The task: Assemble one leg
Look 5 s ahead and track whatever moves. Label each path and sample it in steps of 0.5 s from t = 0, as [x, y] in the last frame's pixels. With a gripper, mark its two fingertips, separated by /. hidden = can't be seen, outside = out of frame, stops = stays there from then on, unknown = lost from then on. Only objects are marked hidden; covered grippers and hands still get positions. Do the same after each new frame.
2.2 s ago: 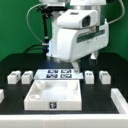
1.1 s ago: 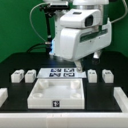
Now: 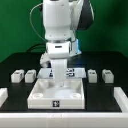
white square tabletop: [57, 94] [57, 94] [58, 93] [65, 95] [80, 99] [91, 101] [93, 101] stops
gripper: [61, 86]/[61, 78] [61, 85]/[61, 81] [61, 83]/[61, 83] [63, 84]/[63, 84] [86, 90]/[85, 89] [87, 93]/[87, 92] [89, 94]/[88, 92] [90, 98]/[88, 88] [90, 97]/[88, 87] [98, 73]/[102, 66] [105, 72]/[118, 68]

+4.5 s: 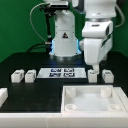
white table leg with tags: [108, 76] [108, 76] [108, 76] [108, 76] [108, 76] [108, 76] [110, 76] [110, 76] [108, 66] [105, 59] [105, 57]
gripper: [98, 73]/[102, 66] [105, 72]/[118, 68] [106, 73]/[124, 70] [104, 74]/[122, 72] [104, 73]/[120, 71] [103, 76]/[119, 74] [107, 75]/[115, 75] [107, 75]/[115, 74] [104, 57]/[111, 56] [97, 53]/[106, 51] [99, 52]/[108, 51]

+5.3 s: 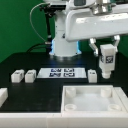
white table leg with tags: [107, 61] [108, 69] [110, 76] [112, 84] [114, 90] [117, 90] [118, 90] [116, 91] [115, 93] [118, 95] [118, 95]
gripper: [101, 57]/[112, 56] [101, 63]/[112, 62] [107, 74]/[118, 72] [108, 83]/[119, 81] [107, 86]/[118, 84] [110, 85]/[121, 84] [111, 85]/[122, 83] [108, 85]/[119, 84] [107, 88]/[118, 87] [101, 89]/[123, 86] [100, 89]/[124, 86]

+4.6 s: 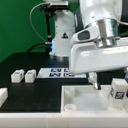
gripper: [101, 89]/[124, 86] [100, 89]/[124, 86] [105, 86]/outside [101, 89]/[126, 83] [104, 92]/[127, 88] [110, 90]/[123, 90] [117, 87]/[125, 91] [113, 86]/outside [106, 88]/outside [107, 90]/outside [112, 89]/[123, 91]

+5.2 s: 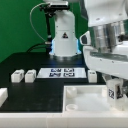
gripper: [113, 89]/[121, 92] [116, 89]/[123, 93] [107, 89]/outside [105, 92]/outside [111, 91]/[123, 90] [109, 92]/[121, 91] [111, 90]/[122, 92] [117, 89]/[121, 93] [109, 88]/[126, 93] [105, 90]/outside [107, 90]/outside

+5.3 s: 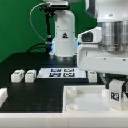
gripper: [112, 89]/[123, 91] [116, 88]/[119, 93] [112, 88]/[125, 93] [105, 89]/outside [102, 90]/outside [110, 89]/[121, 92] [114, 88]/[116, 93] [114, 87]/[126, 95] [106, 89]/outside [103, 91]/[126, 92] [109, 91]/[121, 93]

